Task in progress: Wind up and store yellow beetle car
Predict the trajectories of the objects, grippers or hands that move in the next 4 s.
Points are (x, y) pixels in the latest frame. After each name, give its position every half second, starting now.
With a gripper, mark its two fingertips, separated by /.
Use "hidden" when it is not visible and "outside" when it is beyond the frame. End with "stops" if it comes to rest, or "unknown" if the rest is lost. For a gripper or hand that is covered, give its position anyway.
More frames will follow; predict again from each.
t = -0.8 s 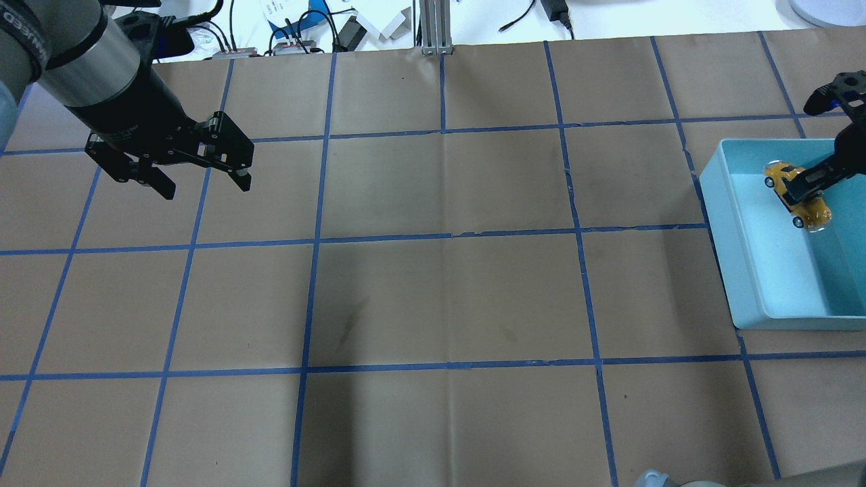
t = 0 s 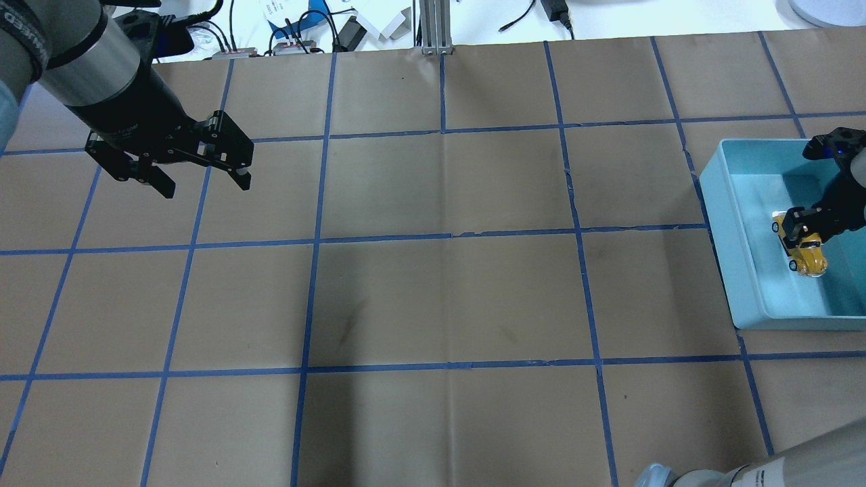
yellow toy beetle car: (800, 243) (797, 249) (794, 254) stops
robot's left gripper: (176, 192)/(245, 184) (175, 191)/(244, 183) (175, 191)/(244, 183) (173, 190)/(242, 182) (167, 189)/(239, 182) (169, 186)/(242, 180) (169, 184)/(242, 177) (169, 184)/(242, 177) (165, 177)/(239, 169)
robot's right gripper: (791, 245)/(818, 242) (786, 246)/(825, 242) (813, 219)/outside outside (758, 110)/(824, 89) (602, 125)/(673, 114) (581, 132)/(656, 130) stops

